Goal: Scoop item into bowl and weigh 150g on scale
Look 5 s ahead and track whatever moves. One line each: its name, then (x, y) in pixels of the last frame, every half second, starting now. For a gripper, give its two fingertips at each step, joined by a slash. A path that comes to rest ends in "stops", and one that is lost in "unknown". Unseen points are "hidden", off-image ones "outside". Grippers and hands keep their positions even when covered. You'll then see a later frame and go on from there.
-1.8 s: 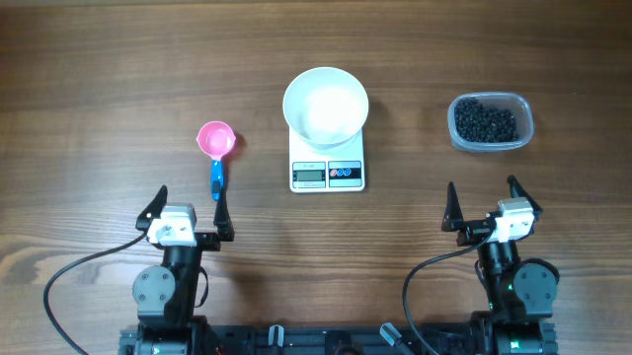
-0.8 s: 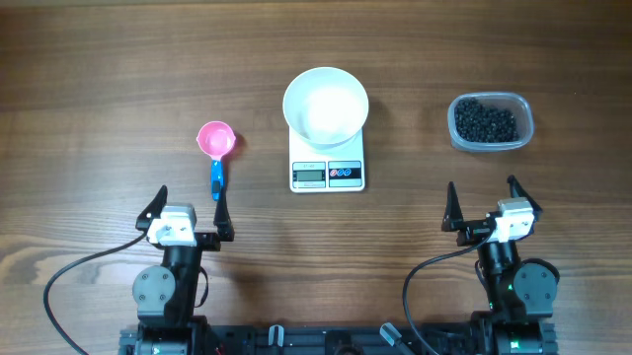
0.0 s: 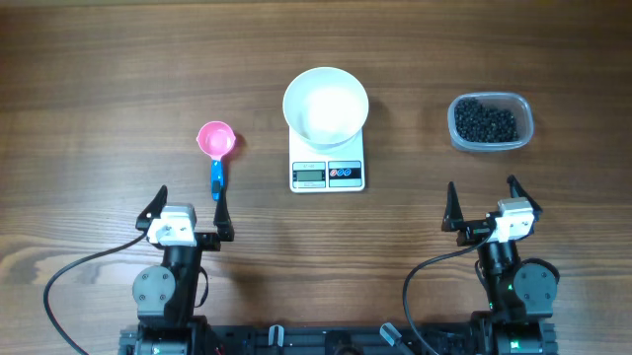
pink scoop with blue handle: (216, 156) (216, 156) (216, 156) (216, 156) (216, 156) (216, 156) (216, 156) (217, 156) (213, 156) (204, 148) (206, 145)
robot's left gripper: (165, 188)/(219, 189) (165, 188)/(219, 189) (213, 188)/(257, 204) (189, 191)/(238, 193) (181, 196)/(221, 167) (188, 189)/(222, 172) (203, 174)/(230, 160) (209, 172)/(229, 162) (214, 169)/(222, 165) (217, 161)/(217, 161) (216, 127)/(217, 127)

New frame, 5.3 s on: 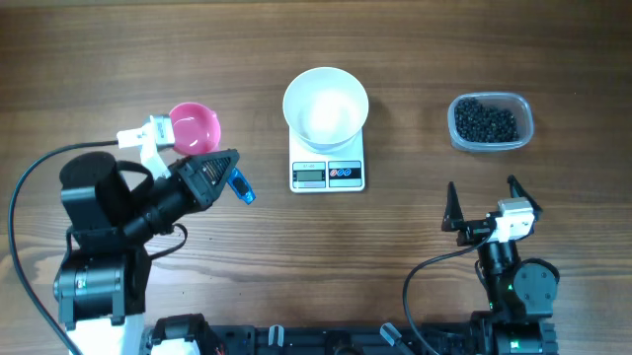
pink scoop with blue handle: (207, 147) (216, 129) (232, 107) (281, 81) (276, 75) (278, 77) (278, 77) (281, 76) (283, 73) (290, 57) (387, 68)
robot's left gripper: (235, 154)/(235, 154) (244, 151)/(244, 151) (271, 115)/(271, 115) (319, 84)/(319, 84) (308, 76)/(308, 76) (309, 79)/(309, 79) (310, 79)/(310, 79) (311, 77)/(311, 77) (311, 75)/(311, 75) (307, 81)/(315, 69) (304, 135)/(334, 122)
robot's right gripper: (452, 184)/(508, 177) (444, 203)/(454, 181) (457, 195)/(457, 176) (397, 135)/(388, 140) (323, 110)/(320, 118) (320, 109)/(318, 116) (320, 111)/(317, 116) (322, 107)/(319, 113) (322, 104)/(320, 109) (322, 101)/(322, 102) (428, 87)/(428, 88)

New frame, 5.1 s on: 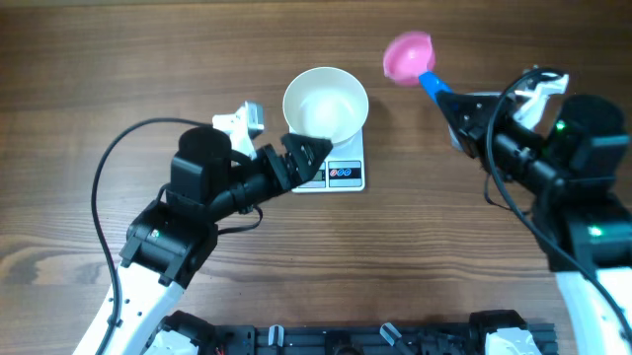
pink scoop with blue handle: (421, 73) (477, 108) (514, 92) (518, 79) (525, 65) (536, 52) (544, 47) (544, 52) (542, 55) stops
robot's left gripper: (297, 161)/(330, 147) (267, 210)/(308, 193) (263, 199)/(305, 180) (259, 190)/(309, 181) (265, 166)/(316, 164) (272, 160)/(322, 155) (284, 165)/(330, 158) (289, 172)/(334, 169) (284, 176)/(328, 173) (287, 174)/(331, 171) (283, 171)/(328, 167)
robot's right gripper: (443, 101)/(444, 103) (496, 137)/(498, 138) (527, 108)/(530, 109) (522, 96)/(525, 98) (519, 101)/(522, 101) (541, 68)/(544, 69) (543, 73)/(547, 74) (543, 74)/(547, 75) (542, 80)/(546, 81) stops

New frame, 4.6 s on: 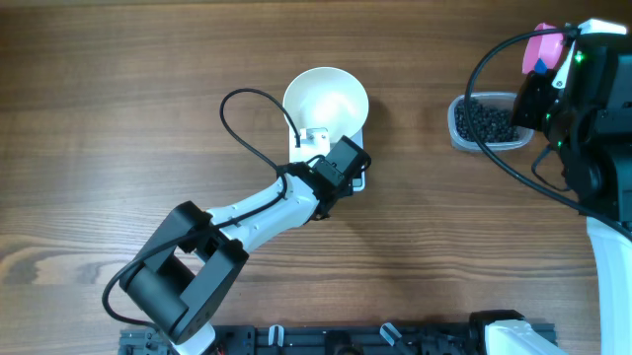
robot's left gripper: (287, 173)/(332, 170) (284, 172)/(329, 168) (286, 173)/(331, 170) (285, 173)/(330, 169) (285, 170)/(329, 169) (287, 172)/(331, 170) (287, 172)/(331, 170) (286, 173)/(330, 171) (285, 174)/(329, 172) (284, 169)/(330, 171) (269, 174)/(315, 188)

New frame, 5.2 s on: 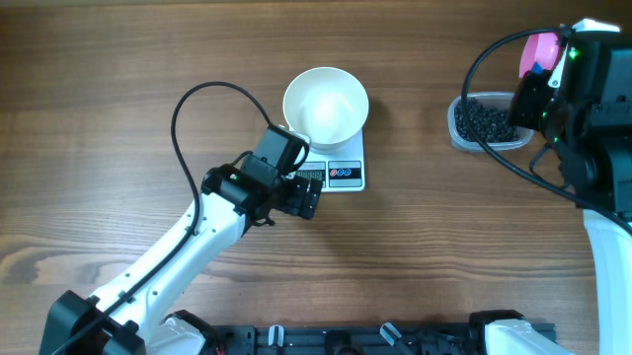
pink scoop with blue handle: (538, 63) (538, 63) (537, 60) (535, 53) (541, 42) (567, 21) (554, 27) (545, 32) (536, 37) (531, 37) (526, 37)
robot's left gripper: (265, 175)/(310, 191) (248, 183)/(294, 193) (234, 187)/(283, 193) (233, 188)/(283, 193) (233, 188)/(283, 192) (233, 188)/(283, 192) (233, 188)/(283, 192) (237, 178)/(286, 183) (270, 197)/(321, 206) (275, 176)/(327, 183) (266, 167)/(318, 171)
robot's right gripper: (538, 84)/(542, 85) (538, 84)/(542, 85) (538, 84)/(542, 85) (532, 66)/(535, 67) (535, 65)/(538, 67) (573, 36)/(575, 38) (554, 45)/(558, 46) (541, 42)/(544, 43) (535, 60)/(539, 61) stops

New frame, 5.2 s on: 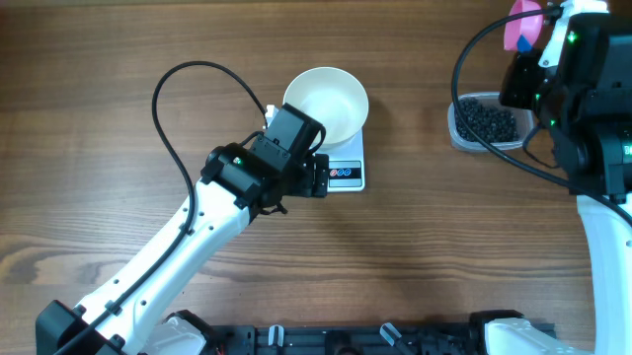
pink scoop with blue handle: (523, 36) (522, 36) (521, 41) (523, 58) (528, 70) (529, 88) (525, 103) (516, 112) (507, 125) (501, 125) (501, 124)
robot's left gripper: (265, 166)/(317, 171) (259, 176)/(311, 182) (264, 171)/(316, 179) stops
robot's right gripper: (526, 59)/(529, 60) (525, 59)/(528, 60) (525, 59)/(528, 60) (533, 77)/(536, 78) (531, 84)/(534, 85) (545, 107)/(548, 107) (544, 107)/(547, 107) (534, 120)/(537, 120) (510, 133)/(512, 133) (512, 133)/(514, 133) (516, 135)/(518, 136)

